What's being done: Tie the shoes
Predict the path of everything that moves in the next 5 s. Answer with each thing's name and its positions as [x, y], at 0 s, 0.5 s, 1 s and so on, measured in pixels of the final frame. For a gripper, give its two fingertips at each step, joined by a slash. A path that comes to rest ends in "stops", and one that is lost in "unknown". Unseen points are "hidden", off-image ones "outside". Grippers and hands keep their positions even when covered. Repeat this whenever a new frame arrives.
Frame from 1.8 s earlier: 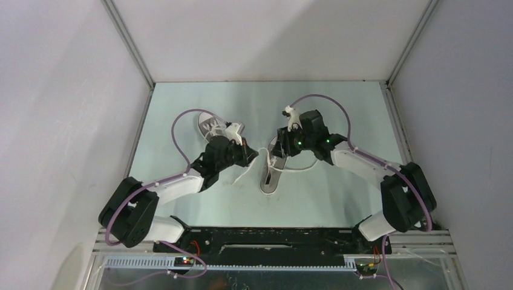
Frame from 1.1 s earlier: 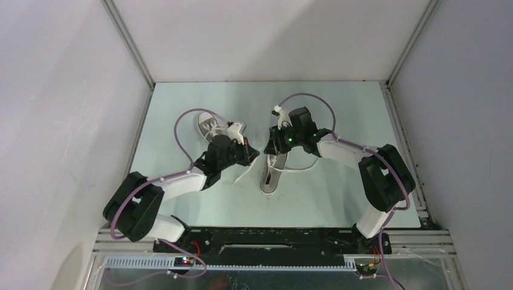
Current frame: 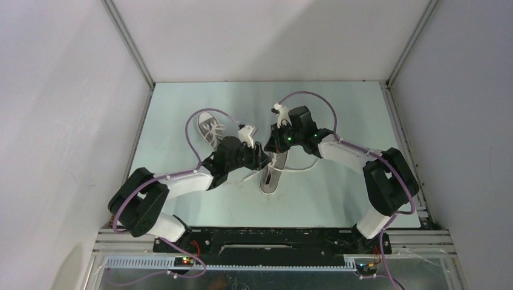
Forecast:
robot's left gripper: [264, 156]/[271, 159] [268, 156]/[269, 156] [268, 157]/[268, 157] [269, 157]/[269, 157] [269, 158]/[269, 158] [267, 158]/[267, 158] [261, 158]/[261, 158] [263, 159]/[263, 159] [265, 155]/[265, 155] [267, 156]/[267, 156] [270, 158]/[270, 158]
robot's right gripper: [265, 148]/[265, 148] [265, 149]/[265, 149] [271, 151]/[278, 149] [293, 157]/[305, 166] [285, 163]/[291, 172] [287, 163]/[287, 163] [292, 159]/[292, 159] [283, 151]/[283, 151] [275, 149]/[275, 149] [273, 147]/[273, 147] [271, 147]/[273, 148]

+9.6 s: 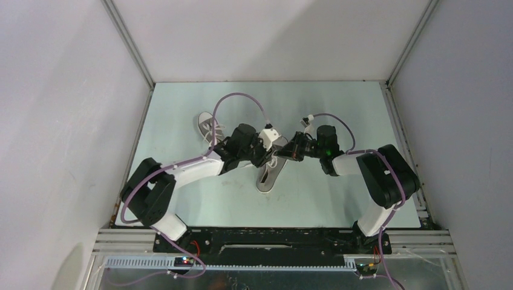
robot's left gripper: [267, 152]/[272, 158] [258, 165]/[258, 165] [261, 182]/[261, 182] [250, 147]/[250, 147] [258, 130]/[265, 130] [274, 141]/[281, 139] [278, 156]/[284, 156] [281, 160]/[284, 159] [284, 160]/[287, 159] [286, 156]/[286, 156] [265, 140]/[265, 140]
robot's right gripper: [275, 153]/[275, 153] [276, 155]/[276, 155] [276, 156]/[276, 156] [276, 157]/[276, 157] [272, 159]/[272, 159] [271, 161]/[271, 161] [271, 161]/[271, 161] [270, 162]/[270, 162] [270, 162]/[270, 162] [271, 162]/[271, 162] [275, 156]/[275, 156]

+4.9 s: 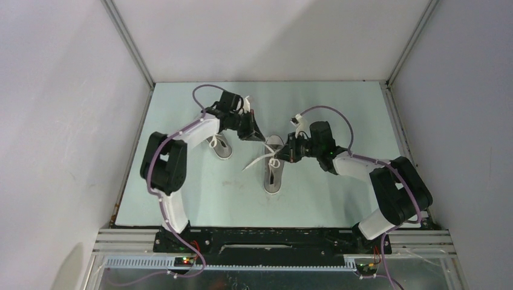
robot's left gripper: [265, 140]/[265, 140] [262, 149]/[262, 149] [263, 150]/[265, 149] [261, 153]/[263, 152] [261, 153]/[261, 153] [267, 163]/[267, 163] [272, 163]/[272, 163] [275, 162]/[275, 162] [277, 161]/[277, 161] [278, 166]/[278, 166] [277, 165]/[277, 165]

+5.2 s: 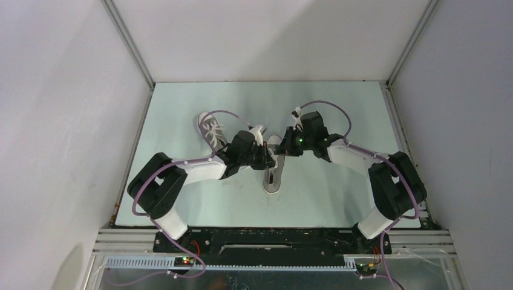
robot's right gripper: [275, 152]/[276, 152] [278, 154]/[278, 154] [273, 151]/[273, 151] [270, 149]/[270, 149] [267, 147]/[267, 147] [265, 144]/[267, 144] [274, 135]/[280, 136] [287, 164]/[292, 164] [276, 165]/[281, 164] [275, 165]/[275, 165] [275, 166]/[275, 166]

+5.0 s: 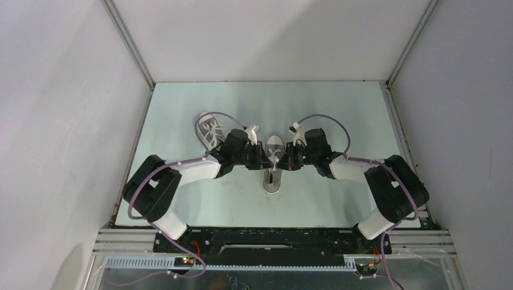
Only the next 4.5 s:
robot's left gripper: [272, 166]/[273, 166] [260, 162]/[265, 162] [254, 156]/[264, 155] [262, 159]/[263, 159] [258, 158]/[258, 158] [261, 154]/[272, 157] [266, 153]/[277, 156] [268, 156]/[268, 156] [261, 162]/[261, 162] [263, 163]/[263, 163]

